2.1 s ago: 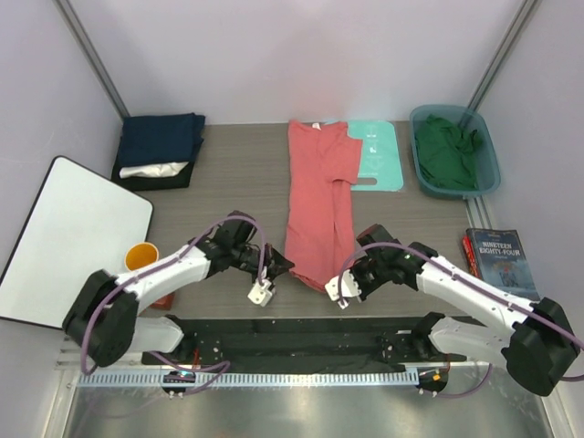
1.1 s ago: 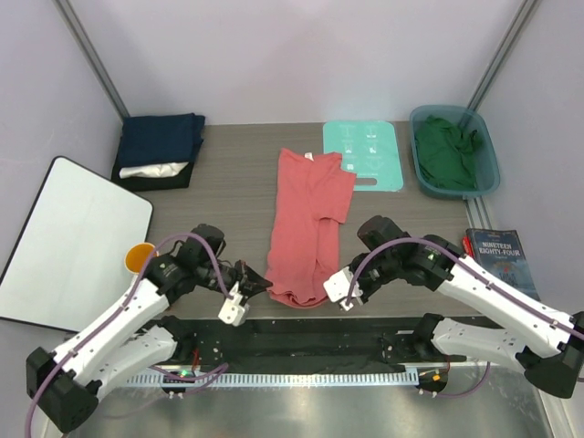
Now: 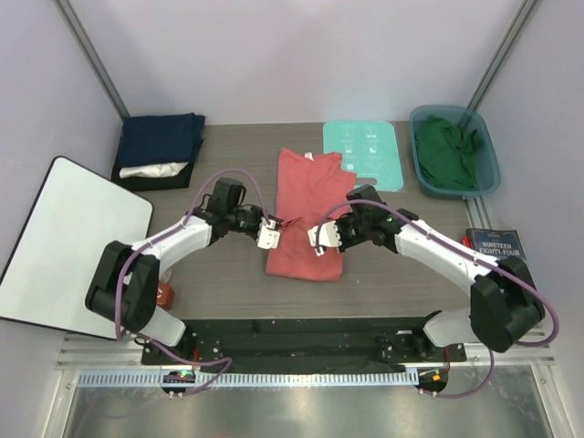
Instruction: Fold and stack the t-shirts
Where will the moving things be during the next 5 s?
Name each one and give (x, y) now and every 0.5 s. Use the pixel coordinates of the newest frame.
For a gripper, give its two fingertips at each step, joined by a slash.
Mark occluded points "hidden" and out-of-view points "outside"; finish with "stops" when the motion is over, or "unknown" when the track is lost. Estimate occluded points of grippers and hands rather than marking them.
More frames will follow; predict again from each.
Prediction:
coral red t-shirt: (310, 214) (309, 211) (309, 211) (309, 211) (310, 210) (310, 209) (311, 208) (311, 207) (298, 222) (282, 243) (278, 250)
robot's left gripper: (283, 224)/(283, 224) (283, 216)/(282, 218) (286, 204)/(285, 211) (268, 188)/(268, 206) (273, 260)/(265, 276) (276, 264)/(267, 279) (280, 254)/(272, 268) (280, 251)/(279, 253) (271, 261)/(271, 261) (261, 280)/(261, 280) (257, 284)/(256, 284)
robot's right gripper: (336, 231)/(336, 231) (330, 211)/(330, 211) (333, 211)/(333, 207) (343, 213)/(343, 198) (344, 283)/(335, 261) (340, 286)/(333, 264) (335, 276)/(329, 255) (331, 266)/(330, 264) (329, 267)/(329, 266) (327, 257)/(327, 256) (311, 242)/(311, 241)

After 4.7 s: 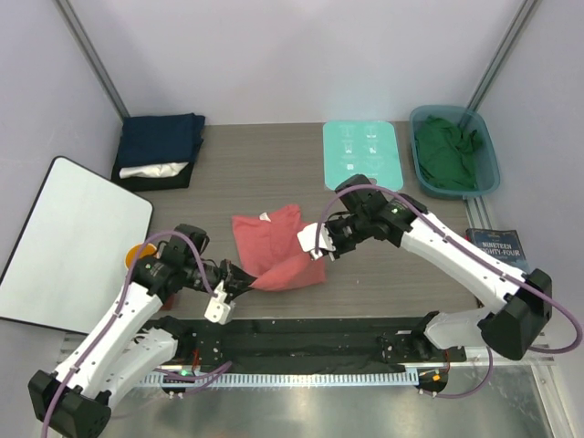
coral red t-shirt: (278, 250) (278, 249) (279, 244) (279, 238) (278, 232) stops
robot's left gripper: (259, 285)/(259, 285) (260, 273)/(260, 273) (259, 241)/(259, 241) (254, 230)/(254, 232) (252, 214)/(252, 218) (242, 191)/(247, 214) (250, 186)/(250, 186) (261, 211)/(261, 211) (259, 214)/(259, 214) (253, 220)/(253, 220) (248, 215)/(248, 215)
robot's right gripper: (318, 248)/(318, 247) (308, 231)/(308, 230) (305, 217)/(305, 216) (298, 208)/(298, 208) (297, 199)/(297, 195) (303, 188)/(304, 175) (302, 187)/(302, 187) (303, 205)/(303, 205) (313, 187)/(313, 187) (301, 191)/(301, 191) (295, 209)/(295, 209)

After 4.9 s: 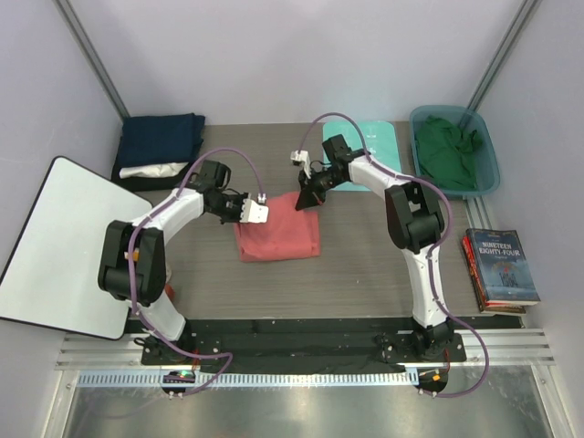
robot's left gripper: (249, 217)/(249, 217) (245, 212)/(245, 212) (241, 209)/(241, 209) (239, 195)/(239, 195) (244, 206)/(244, 206) (242, 237)/(242, 237) (235, 255)/(235, 255) (240, 236)/(240, 236) (244, 238)/(244, 238) (241, 238)/(241, 238) (231, 235)/(231, 235)

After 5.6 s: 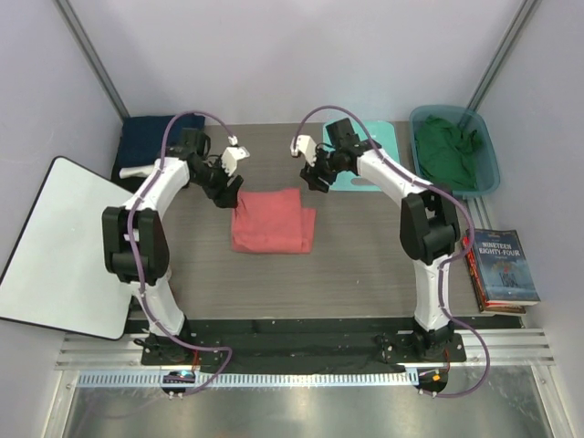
coral red t-shirt: (272, 222) (272, 222) (272, 222) (272, 222) (274, 223) (271, 220) (257, 206) (239, 186) (219, 161) (198, 144) (184, 132)
robot's left gripper: (229, 193)/(238, 206) (228, 222)/(243, 220) (233, 223)/(246, 218) (235, 223)/(249, 218) (242, 222)/(256, 218) (247, 225)/(247, 225) (231, 199)/(231, 199) (216, 176)/(217, 176) (203, 144)/(204, 144) (177, 126)/(177, 127) (164, 109)/(164, 110)
robot's right gripper: (309, 189)/(314, 173) (311, 179)/(317, 160) (305, 188)/(308, 171) (320, 224)/(321, 213) (309, 230)/(309, 220) (307, 227)/(307, 217) (310, 215)/(310, 203) (315, 215)/(314, 203) (319, 215)/(319, 203) stops

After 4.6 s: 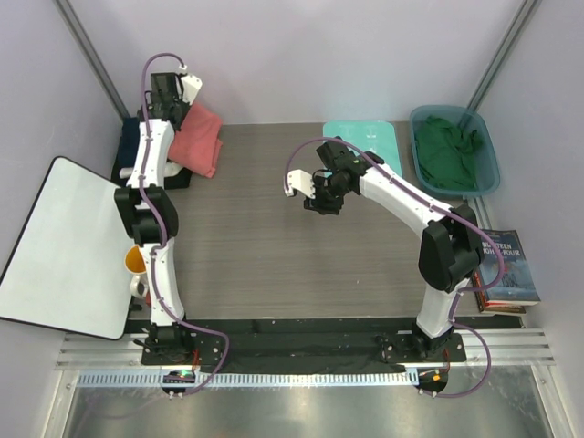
coral red t-shirt: (192, 140) (181, 129) (172, 125) (167, 125) (162, 124) (161, 128) stops
robot's left gripper: (171, 120)/(171, 120) (161, 105)/(162, 106) (150, 104)/(151, 104) (139, 112)/(140, 112) (132, 119)/(133, 119) (114, 113)/(135, 130) (117, 124)/(140, 140) (122, 124)/(144, 141) (109, 123)/(130, 140) (108, 126)/(128, 141) (116, 110)/(136, 127)

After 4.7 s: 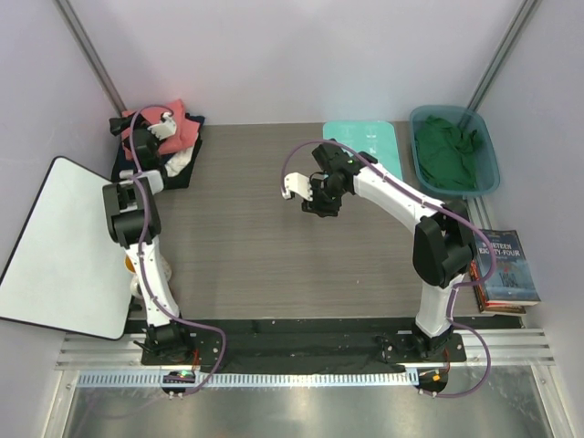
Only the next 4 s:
robot's left gripper: (114, 120)/(134, 136) (117, 94)/(138, 111) (114, 104)/(133, 122) (103, 108)/(121, 125) (107, 115)/(126, 131) (143, 106)/(161, 123) (138, 114)/(159, 130) (188, 103)/(218, 123) (191, 165)/(221, 178)
robot's right gripper: (320, 216)/(320, 205) (323, 217)/(322, 205) (320, 211)/(319, 199) (315, 208)/(314, 197) (314, 209)/(314, 197) (316, 212)/(315, 201) (321, 211)/(321, 199) (331, 180)/(345, 153) (350, 178)/(376, 157)

